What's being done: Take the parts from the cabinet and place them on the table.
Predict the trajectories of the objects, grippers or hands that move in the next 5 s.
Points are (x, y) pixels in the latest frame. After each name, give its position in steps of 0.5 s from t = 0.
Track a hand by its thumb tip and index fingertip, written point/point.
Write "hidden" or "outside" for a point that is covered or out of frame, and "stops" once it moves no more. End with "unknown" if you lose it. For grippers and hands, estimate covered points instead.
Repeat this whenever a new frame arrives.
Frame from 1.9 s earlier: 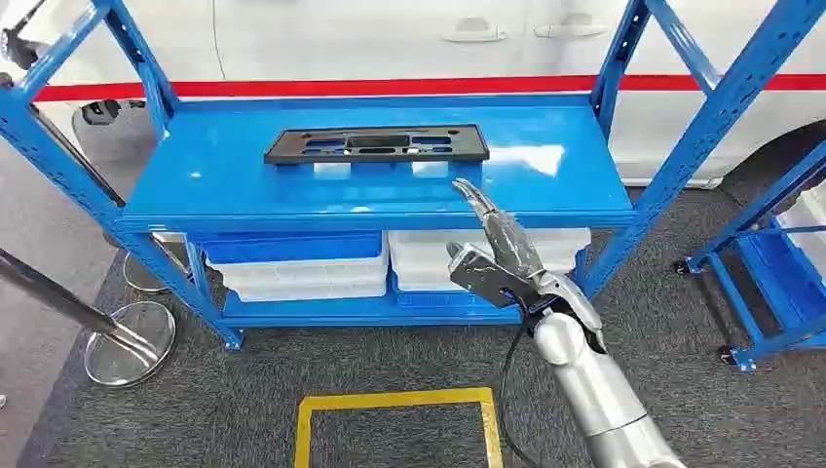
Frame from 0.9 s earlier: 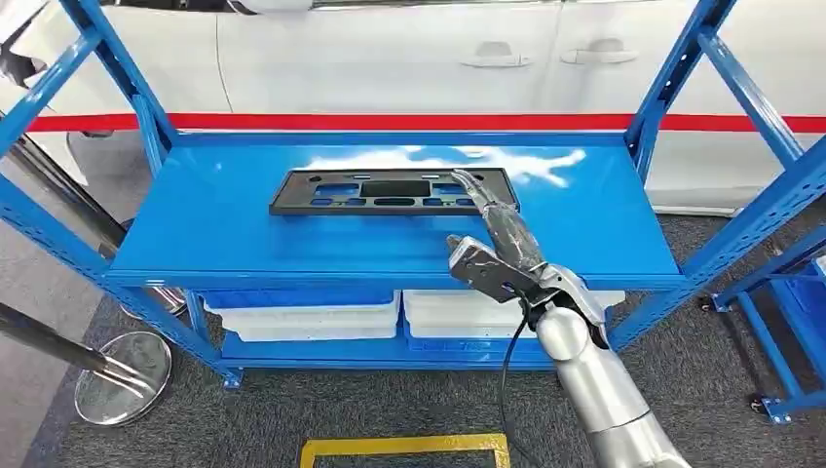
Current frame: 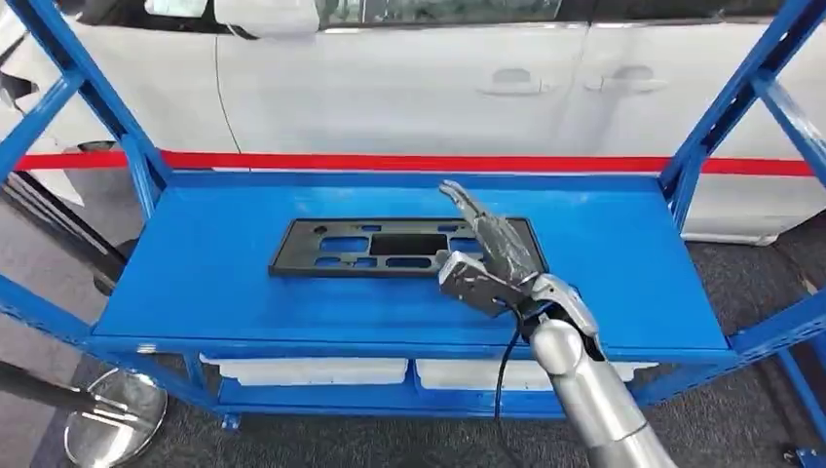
black license plate holder: (408, 247) (423, 279) (412, 304) (412, 304) (412, 304) (412, 304) (412, 304) (412, 304) (413, 300) (415, 295) (418, 286)
right robot hand: (439, 256)/(440, 187) (435, 260)/(435, 190) (427, 306)/(436, 217) (448, 324)/(451, 231) (457, 354)/(454, 258) (450, 365)/(437, 272) (435, 356)/(412, 270) (429, 348)/(406, 267) (440, 332)/(422, 260) (458, 321)/(444, 252) (473, 308)/(464, 260)

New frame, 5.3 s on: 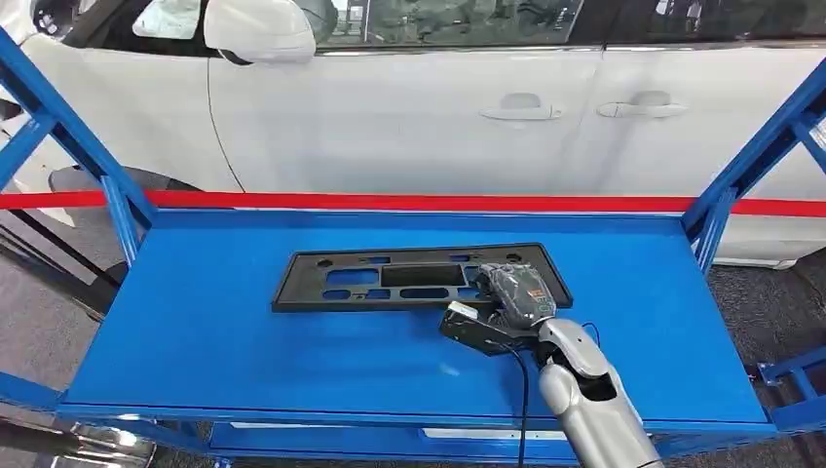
black license plate holder: (422, 277) (420, 278) (418, 281) (422, 272) (414, 256) (386, 259) (297, 250) (380, 253) (416, 259) (423, 259) (426, 254)
right robot hand: (480, 300)/(475, 279) (487, 298)/(480, 278) (487, 299)/(479, 278) (493, 289)/(484, 266) (497, 268)/(484, 240) (478, 262)/(462, 235) (412, 239)/(391, 209) (483, 253)/(463, 223) (512, 263)/(494, 234) stops

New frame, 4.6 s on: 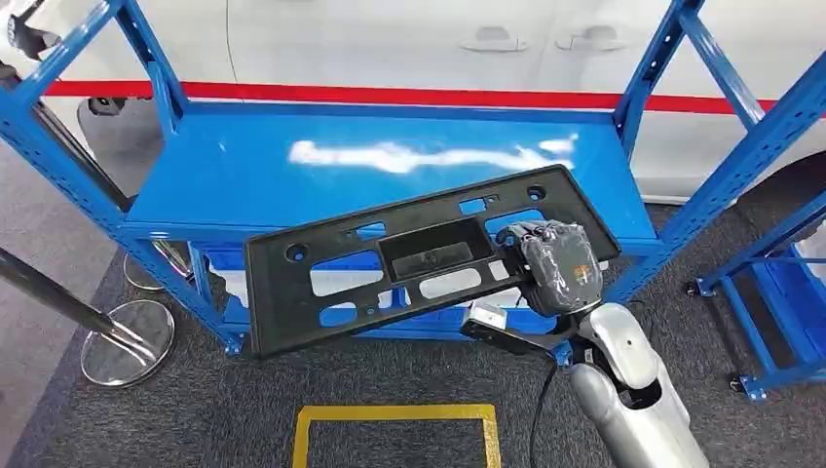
black license plate holder: (423, 259) (427, 253) (425, 249) (432, 242) (434, 240) (434, 238) (430, 237) (436, 231) (436, 232) (436, 234) (436, 242)
right robot hand: (516, 268)/(498, 238) (519, 264)/(501, 234) (519, 260)/(501, 230) (525, 253)/(507, 225) (526, 251)/(508, 223) (526, 249)/(508, 221) (523, 247)/(505, 219) (527, 243)/(510, 216) (527, 244)/(510, 217) (526, 246)/(509, 219) (525, 253)/(508, 227)

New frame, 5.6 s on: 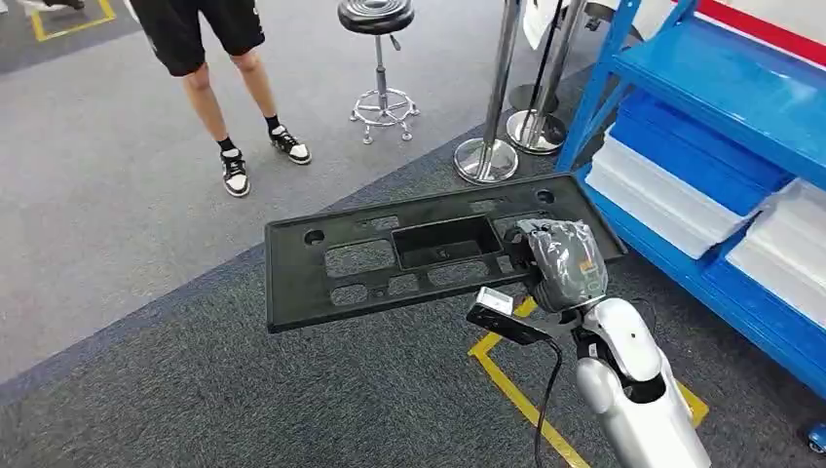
black license plate holder: (436, 251) (436, 258) (445, 267) (456, 275) (435, 271) (416, 259) (409, 246) (405, 237) (404, 236) (403, 236) (405, 224)
right robot hand: (524, 262)/(506, 237) (524, 271)/(506, 245) (529, 283)/(513, 257) (534, 295)/(521, 269) (520, 286)/(504, 260) (508, 270)/(490, 244) (504, 256)/(486, 230) (501, 247)/(483, 220) (499, 244)/(480, 217) (496, 241)/(477, 214) (498, 230)/(480, 203)

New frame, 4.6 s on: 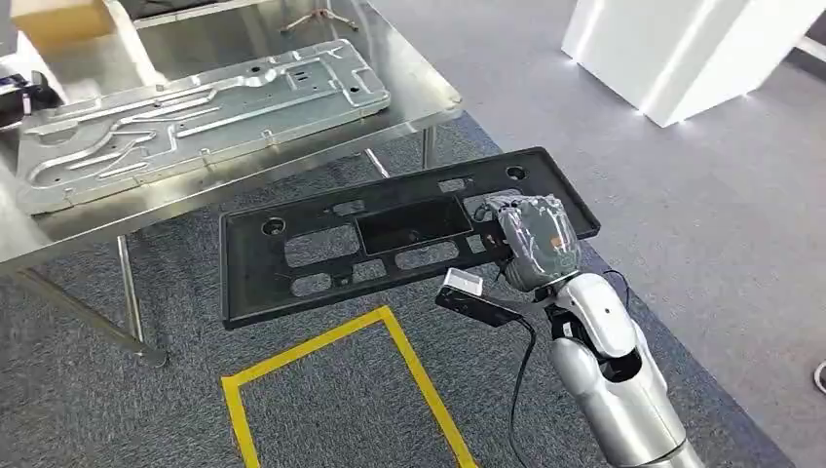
black license plate holder: (403, 235) (406, 221) (381, 233) (390, 226) (410, 213) (419, 207) (447, 207) (423, 211) (445, 224) (480, 220) (492, 219)
right robot hand: (496, 240)/(476, 213) (499, 228)/(481, 200) (476, 230)/(456, 203) (482, 225)/(462, 198) (498, 217)/(478, 191) (507, 212)/(488, 186) (527, 217)/(510, 191) (501, 222)/(484, 197) (526, 235)/(509, 208) (558, 238)/(542, 212) (569, 238)/(554, 212)

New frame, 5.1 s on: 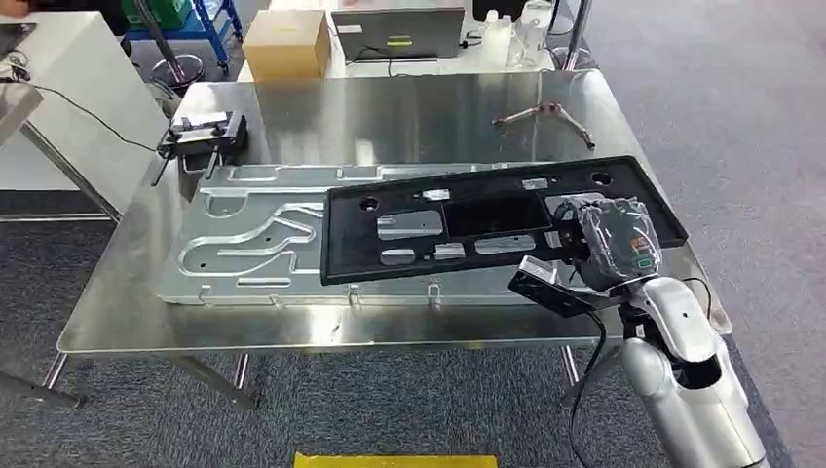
black license plate holder: (494, 219) (467, 234) (426, 251) (386, 290) (357, 334) (341, 321) (311, 309) (323, 292) (325, 258) (330, 217) (344, 178)
right robot hand: (572, 238)/(556, 212) (541, 247)/(525, 222) (505, 259)/(489, 235) (464, 290)/(447, 250) (426, 329)/(409, 259) (420, 343)/(408, 262) (404, 339)/(404, 255) (399, 338)/(404, 255) (399, 338)/(405, 254) (401, 345)/(409, 262) (405, 357)/(416, 277)

